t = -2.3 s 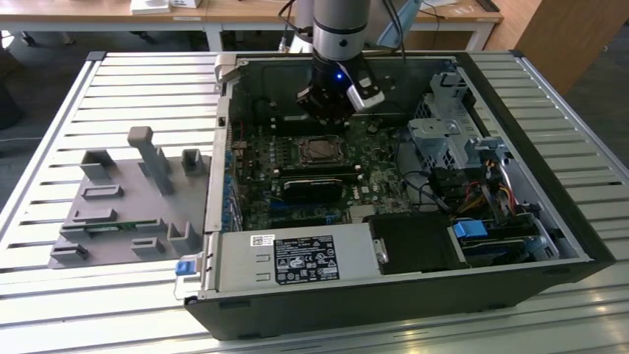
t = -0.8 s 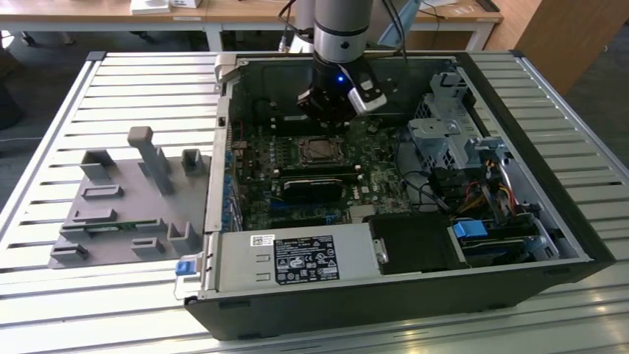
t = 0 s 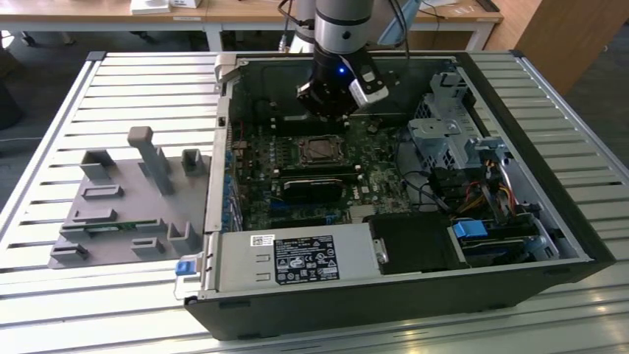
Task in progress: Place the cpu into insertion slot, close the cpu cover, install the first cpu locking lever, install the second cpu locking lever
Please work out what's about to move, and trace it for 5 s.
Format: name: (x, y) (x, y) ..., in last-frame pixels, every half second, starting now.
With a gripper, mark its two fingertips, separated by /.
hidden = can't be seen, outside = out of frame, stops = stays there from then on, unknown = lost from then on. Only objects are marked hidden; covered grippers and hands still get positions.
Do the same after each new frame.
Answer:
gripper: (329, 134)/(328, 134) (329, 136)/(329, 136) (330, 140)/(330, 140) (331, 144)/(330, 144) (332, 148)/(331, 148) (332, 151)/(332, 151) (333, 154)/(333, 155) (334, 158)/(334, 158) stops

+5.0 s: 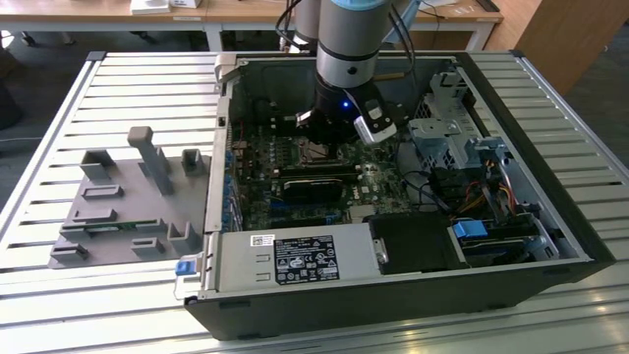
gripper: (331, 161)/(330, 161) (330, 159)/(330, 159) (326, 160)/(326, 160) (319, 162)/(319, 162) (317, 163)/(317, 164) (317, 163)/(316, 163) (316, 163)/(315, 163) (314, 164)/(313, 164) (311, 165)/(310, 165) stops

